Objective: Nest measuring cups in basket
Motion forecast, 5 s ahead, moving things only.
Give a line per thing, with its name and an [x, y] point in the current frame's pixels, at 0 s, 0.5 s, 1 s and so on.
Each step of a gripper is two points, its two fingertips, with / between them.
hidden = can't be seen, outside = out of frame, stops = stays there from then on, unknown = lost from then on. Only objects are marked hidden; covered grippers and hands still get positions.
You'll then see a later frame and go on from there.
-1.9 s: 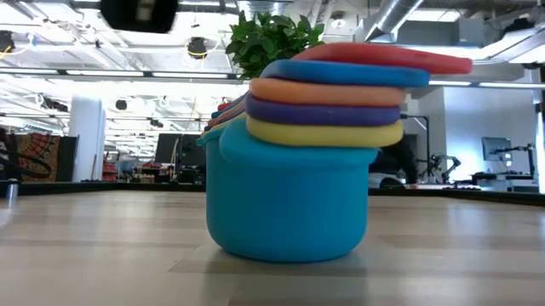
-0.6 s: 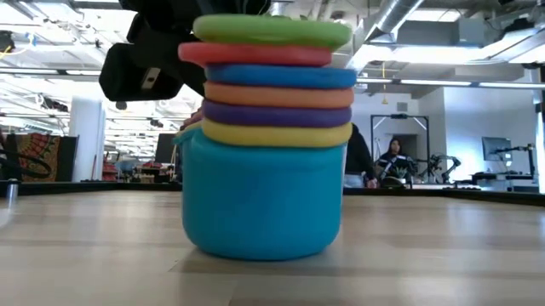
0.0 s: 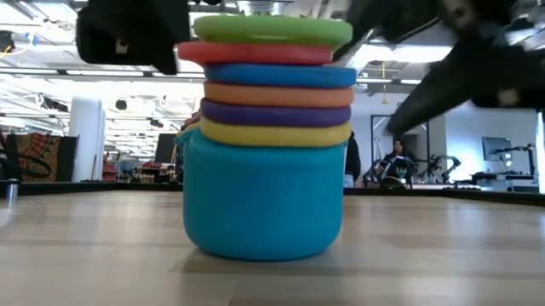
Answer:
teal measuring cup: [262, 189] [262, 189] [262, 189] [261, 178] [278, 165] [306, 112] [300, 25] [284, 13] [276, 29] [273, 55] [275, 102]
yellow measuring cup: [267, 166] [267, 166] [266, 166] [273, 154] [297, 138] [319, 87] [311, 10] hidden [278, 21] [276, 46] [278, 95]
purple measuring cup: [269, 150] [269, 150] [267, 150] [278, 137] [305, 122] [333, 113] hidden hidden [279, 16] [278, 42] [279, 91]
orange measuring cup: [270, 133] [270, 133] [268, 133] [283, 121] [313, 106] [341, 98] hidden hidden [281, 11] [280, 37] [280, 86]
blue measuring cup: [272, 116] [272, 116] [269, 116] [288, 104] [322, 90] [350, 82] hidden hidden hidden [281, 39] [282, 82]
red measuring cup: [257, 95] [257, 95] [254, 95] [284, 84] [327, 71] [357, 65] hidden hidden hidden [282, 34] [282, 77]
green measuring cup: [269, 72] [269, 72] [275, 73] [315, 64] [363, 54] [391, 48] hidden hidden hidden [286, 31] [288, 73]
robot's left gripper: [197, 59]/[209, 34] [146, 114]/[154, 91] [175, 153]/[184, 137] [199, 191]/[213, 176] [189, 191]/[202, 175] [172, 43]/[178, 30] [167, 7]/outside [158, 17]/[163, 10] [155, 18]/[160, 11] [145, 19]/[150, 12] [138, 21]/[143, 14]
robot's right gripper: [348, 61]/[405, 134] [281, 76]/[362, 178] [275, 137]/[352, 217] [296, 158]/[340, 202] [309, 163]/[326, 181] [341, 96]/[356, 114] [329, 10]/[339, 27] [307, 8]/[315, 22] [296, 24]/[304, 36] [290, 49]/[297, 58] [292, 116]/[300, 121]

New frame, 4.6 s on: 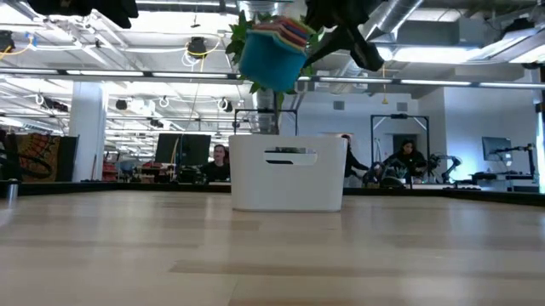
teal measuring cup: [272, 60] [276, 113] [279, 165] [283, 185] stops
yellow measuring cup: [276, 53] [278, 105] [280, 158] [284, 178] stops
purple measuring cup: [278, 48] [279, 101] [281, 154] [284, 174] stops
orange measuring cup: [279, 43] [281, 96] [282, 150] [285, 170] stops
blue measuring cup: [281, 39] [282, 93] [283, 146] [286, 167] stops
red measuring cup: [282, 34] [283, 88] [283, 142] [286, 162] stops
green measuring cup: [286, 31] [289, 83] [291, 136] [292, 157] stops
robot's left gripper: [143, 18]/[148, 11] [138, 21]/[143, 14] [134, 18]/[139, 11] [157, 24]/[162, 18] [220, 20]/[222, 18] [260, 15]/[260, 15] [221, 42]/[221, 42] [182, 51]/[182, 51] [163, 52]/[163, 52] [148, 54]/[148, 54] [141, 72]/[141, 72]
robot's right gripper: [290, 54]/[297, 63] [291, 130]/[299, 135] [289, 164]/[298, 169] [280, 104]/[303, 123] outside/[345, 9] outside outside [449, 27]/[448, 28] [448, 43]/[447, 44] [459, 45]/[457, 46] [466, 50]/[459, 55]

